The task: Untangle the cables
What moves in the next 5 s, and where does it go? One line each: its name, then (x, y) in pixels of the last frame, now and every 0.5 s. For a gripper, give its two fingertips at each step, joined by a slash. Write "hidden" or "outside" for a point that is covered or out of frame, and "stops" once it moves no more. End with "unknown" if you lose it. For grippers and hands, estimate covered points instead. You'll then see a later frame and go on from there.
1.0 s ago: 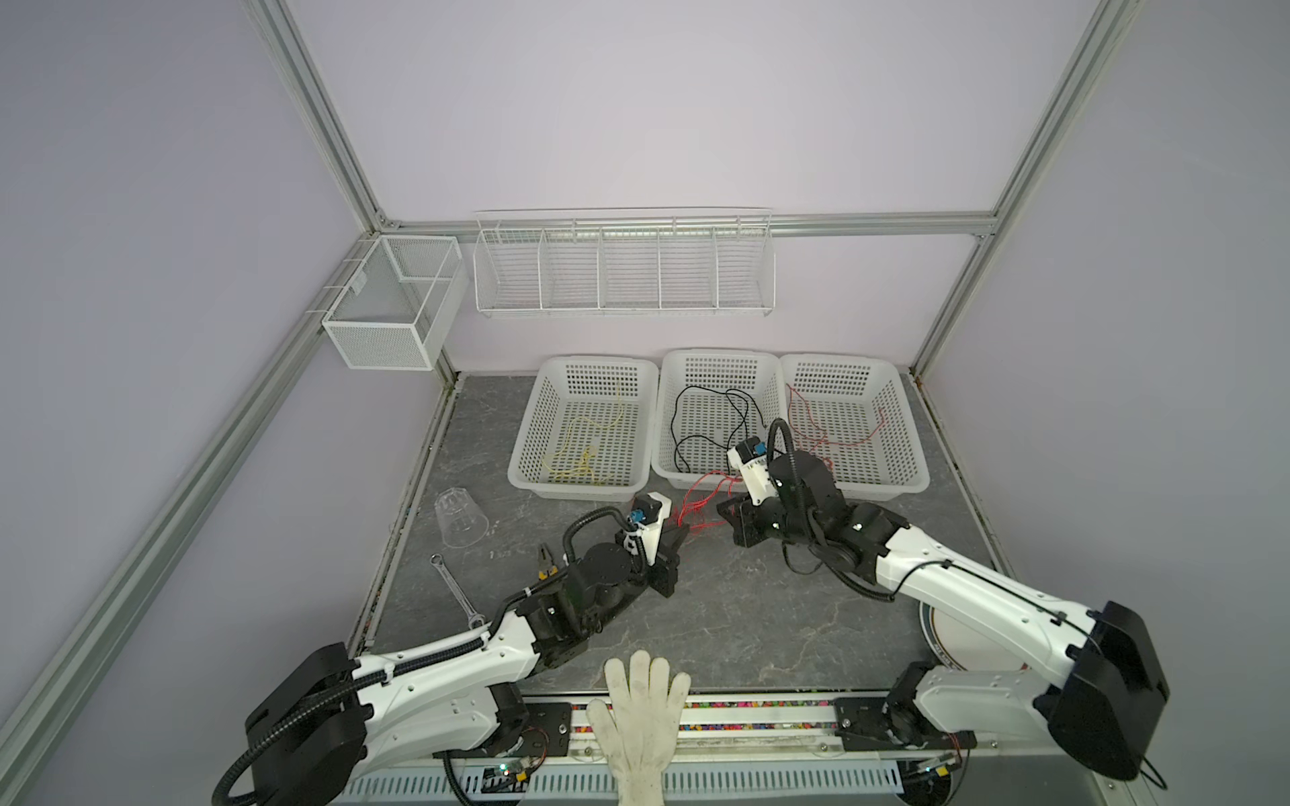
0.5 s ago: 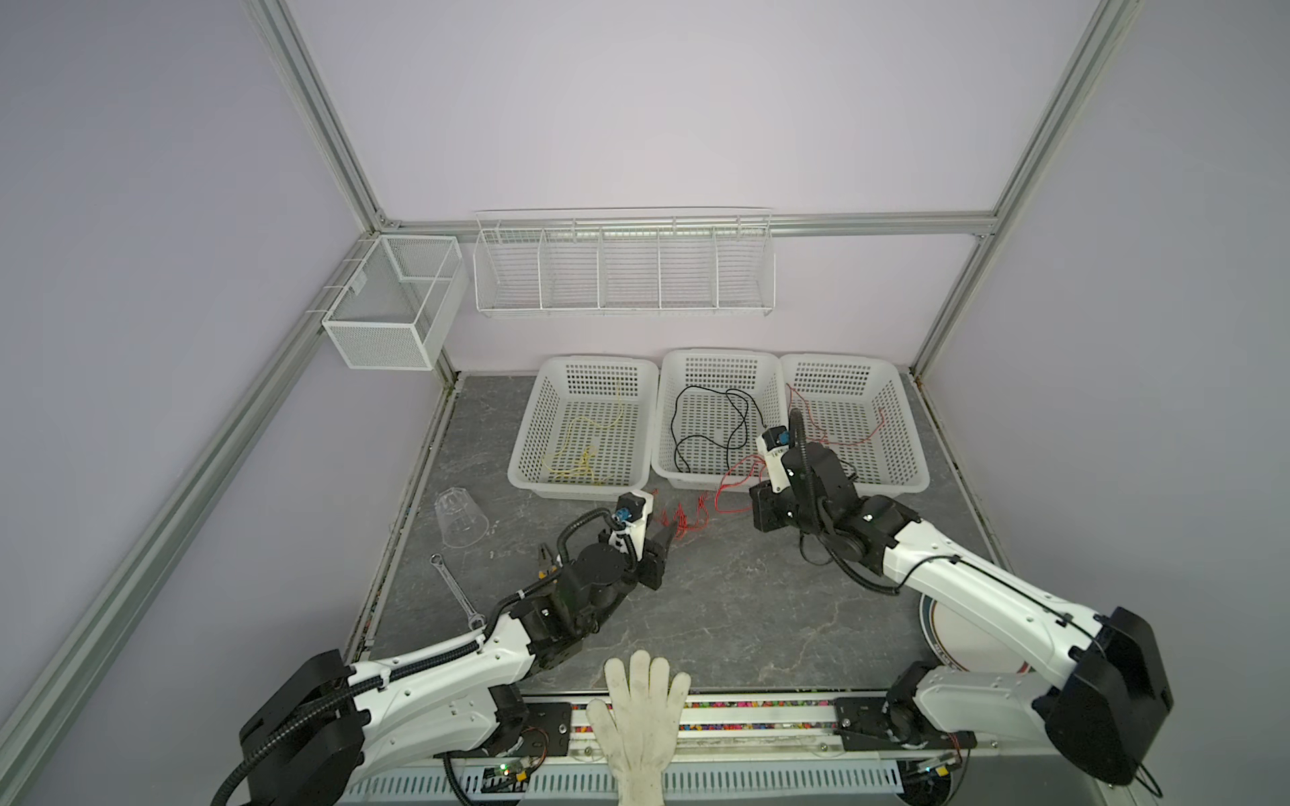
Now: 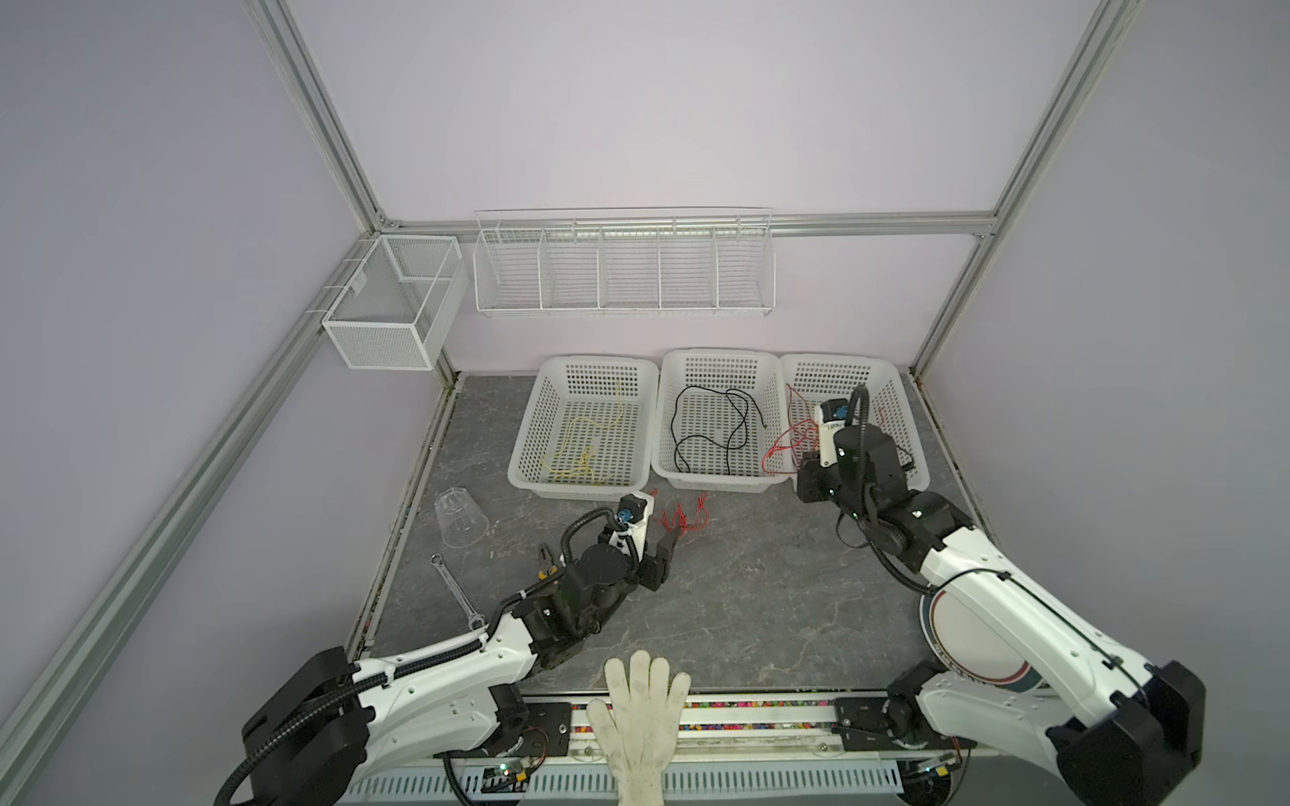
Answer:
red cable: (792, 441) (826, 451) stops
red cable: (685, 520) (685, 520) (685, 520) (685, 516) (685, 513) (685, 513) (675, 515) (658, 514) (663, 508) (680, 491) (782, 431)
robot's left gripper: (646, 514)/(678, 528) (653, 516)/(684, 530) (638, 507)/(671, 517) (640, 507)/(665, 512) (670, 505)/(690, 511) (674, 515)/(690, 520) (635, 514)/(655, 517) (606, 519)/(629, 521) stops
robot's right gripper: (804, 456)/(805, 456) (858, 459)/(859, 460) (844, 464)/(856, 467) (846, 445)/(871, 450) (818, 452)/(848, 455) (752, 484)/(778, 474) (694, 520)/(717, 503) (664, 524)/(686, 505) (677, 523)/(681, 520) (699, 498)/(700, 497) (800, 438)/(801, 437)

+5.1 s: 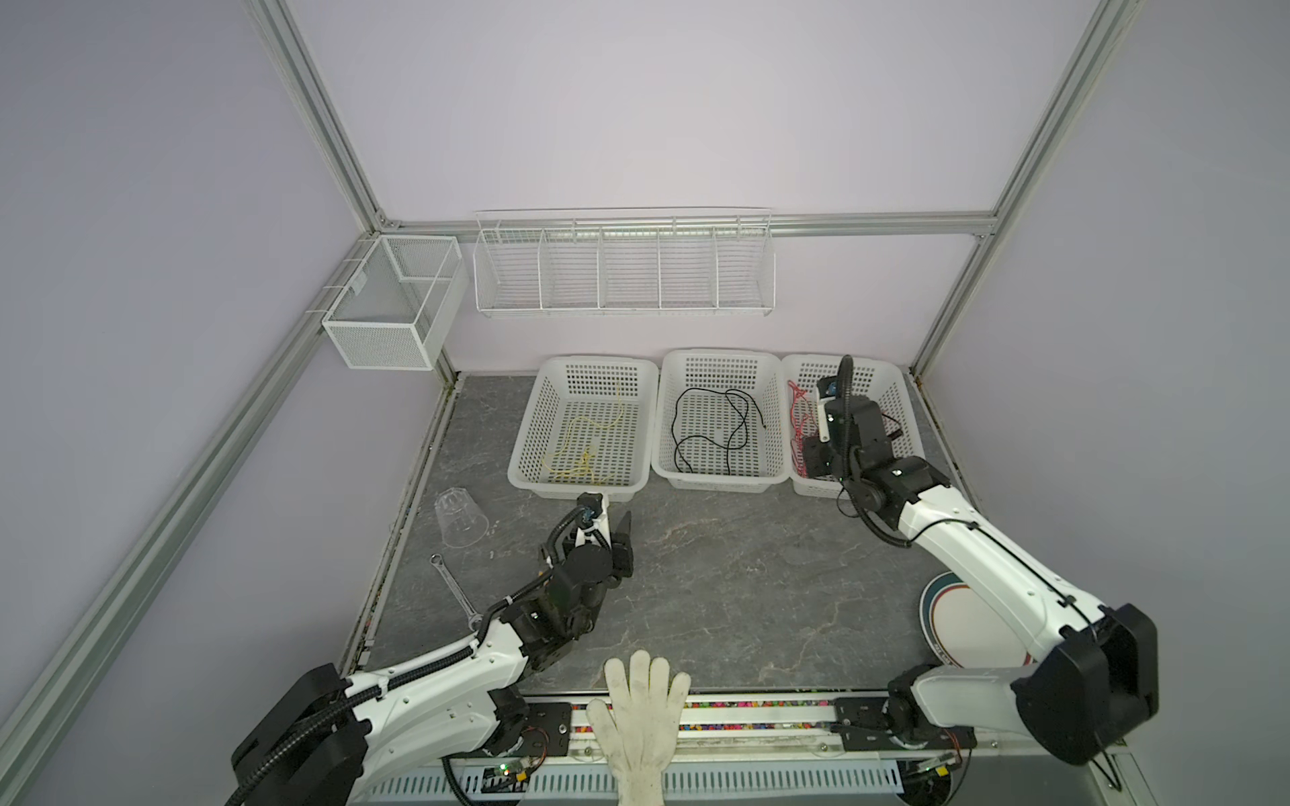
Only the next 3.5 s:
red cable: (806, 417) (816, 440) (818, 451) stops
robot's left gripper: (603, 512)/(628, 515) (605, 515)/(630, 518) (607, 516)/(632, 519) (577, 505)/(631, 507) (494, 498)/(554, 485) (457, 508)/(512, 488) (476, 502)/(527, 487) unknown
robot's right gripper: (820, 435)/(822, 435) (838, 449)/(840, 449) (835, 449)/(845, 449) (824, 459)/(873, 461) (860, 467)/(907, 475) (850, 454)/(895, 459) (844, 455)/(888, 457) unknown

